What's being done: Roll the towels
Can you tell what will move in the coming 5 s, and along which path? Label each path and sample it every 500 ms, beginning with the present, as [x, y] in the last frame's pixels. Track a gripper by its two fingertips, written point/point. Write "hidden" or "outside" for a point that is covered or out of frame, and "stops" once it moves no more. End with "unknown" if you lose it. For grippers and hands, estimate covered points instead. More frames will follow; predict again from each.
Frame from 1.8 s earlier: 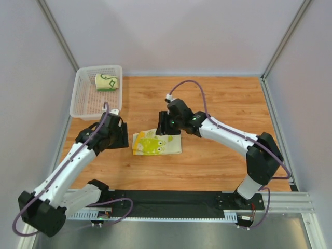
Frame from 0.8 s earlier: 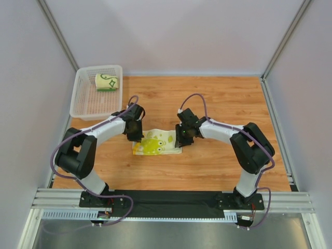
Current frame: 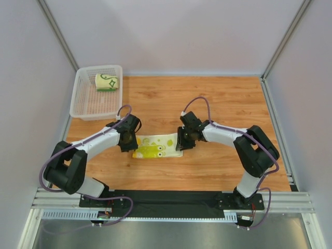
yellow-green patterned towel: [158, 146] [162, 148] [162, 148] [162, 147] [164, 149] stops
robot's left gripper: [129, 151]/[135, 149] [132, 144]/[139, 143] [142, 152]/[148, 151] [142, 148]/[147, 147] [140, 135]/[145, 135] [139, 129]/[156, 134] [164, 158]/[176, 169] [173, 165]/[183, 173] [174, 169]/[178, 171] [170, 172]/[170, 172] [171, 171]/[171, 171]
robot's right gripper: [177, 149]/[180, 149] [177, 140]/[181, 139] [181, 139]/[182, 139] [182, 145]/[183, 146] [182, 158]/[185, 159] [188, 140]/[204, 142] [201, 145]/[218, 147] [203, 147]/[220, 150] [200, 147]/[216, 150] [186, 153]/[198, 159] [181, 157]/[190, 162]

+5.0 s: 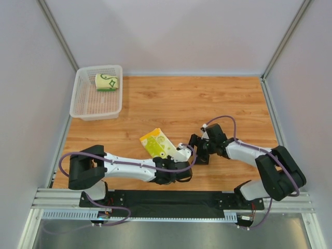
robot's left gripper: [171, 171]/[171, 171] [171, 171]/[171, 171] [172, 174]/[172, 174] [171, 170]/[171, 170] [165, 166]/[165, 166] [163, 167]/[163, 167] [162, 167]/[162, 167] [149, 164]/[152, 164] [164, 162]/[169, 165] [167, 164]/[174, 170] [166, 163]/[170, 165]
robot's right gripper: [181, 157]/[191, 163] [184, 160]/[185, 160] [186, 153]/[195, 156] [194, 143]/[204, 146] [191, 147]/[196, 148] [177, 157]/[177, 157] [173, 158]/[173, 158] [173, 154]/[173, 154] [174, 153]/[174, 153] stops

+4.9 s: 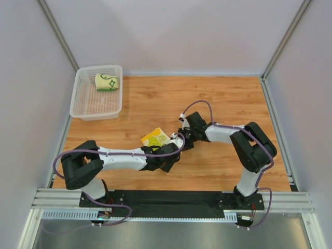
yellow-green patterned towel: [162, 147] [162, 148] [170, 155] [173, 157] [172, 156] [169, 154] [167, 151] [166, 151] [166, 151] [168, 148] [169, 148]
robot's left gripper: [166, 163]/[170, 166] [170, 163]/[170, 163] [175, 171]/[175, 171] [181, 167]/[181, 167] [177, 165]/[177, 165] [172, 165]/[172, 165] [170, 163]/[170, 163] [169, 162]/[169, 162] [168, 162]/[168, 162] [161, 157]/[164, 156] [169, 158]/[174, 161]
robot's right gripper: [174, 151]/[174, 151] [175, 149]/[176, 149] [190, 140]/[194, 140] [194, 138]/[200, 139] [190, 146]/[195, 146] [182, 151]/[187, 152] [178, 156]/[184, 157] [172, 153]/[177, 154] [173, 153]/[175, 153] [177, 151]/[177, 151] [181, 152]/[181, 152]

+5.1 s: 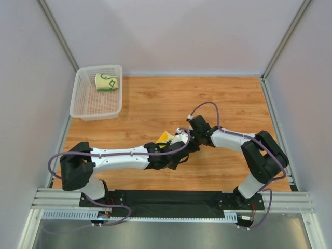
yellow-green patterned towel: [170, 148] [171, 148] [172, 148] [173, 146] [174, 152] [174, 159] [176, 164] [175, 160] [174, 158] stops
robot's left gripper: [171, 158]/[176, 162] [178, 160]/[184, 165] [173, 159]/[181, 165] [177, 158]/[178, 158] [176, 162]/[177, 163] [172, 170]/[173, 170] [173, 173]/[174, 173] [173, 170]/[174, 170] [172, 167]/[173, 166] [172, 167]/[173, 166] [163, 162]/[168, 160]
robot's right gripper: [181, 152]/[181, 152] [181, 153]/[181, 153] [181, 153]/[181, 153] [182, 151]/[183, 151] [182, 153]/[187, 154] [191, 149]/[196, 150] [198, 143]/[203, 144] [191, 155]/[196, 156] [181, 156]/[189, 158] [177, 157]/[181, 158] [179, 157]/[181, 157]

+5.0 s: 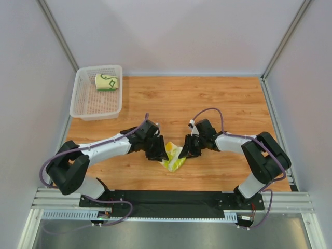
robot's left gripper: [163, 161]/[168, 159] [170, 166]/[175, 168] [179, 164]/[184, 168] [180, 164]/[186, 168] [175, 165]/[182, 169] [172, 161]/[182, 166] [159, 158]/[169, 163] [159, 158]/[168, 164] [168, 157]/[176, 165] [175, 158]/[182, 166] [170, 158]/[176, 165]

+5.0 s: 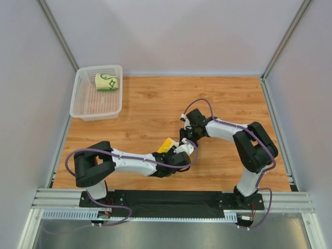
yellow-green patterned towel: [172, 151] [171, 152] [173, 155] [171, 167] [162, 165] [157, 164] [157, 164] [156, 162] [157, 159] [155, 156] [154, 155]
robot's left gripper: [170, 159]/[175, 164] [171, 160]/[174, 162] [170, 165]/[173, 167] [166, 173]/[168, 175] [158, 171]/[160, 171] [153, 172]/[155, 171] [156, 172]/[157, 171] [151, 171]/[154, 168] [143, 159]/[150, 158] [148, 158]/[155, 159] [150, 155]/[156, 160]
robot's right gripper: [179, 152]/[180, 153] [178, 152]/[181, 152] [180, 154]/[184, 154] [192, 146]/[196, 146] [192, 148]/[196, 148] [170, 157]/[176, 158] [160, 163]/[165, 163] [159, 161]/[159, 161] [159, 156]/[159, 156] [157, 153]/[157, 153] [154, 154]/[154, 154]

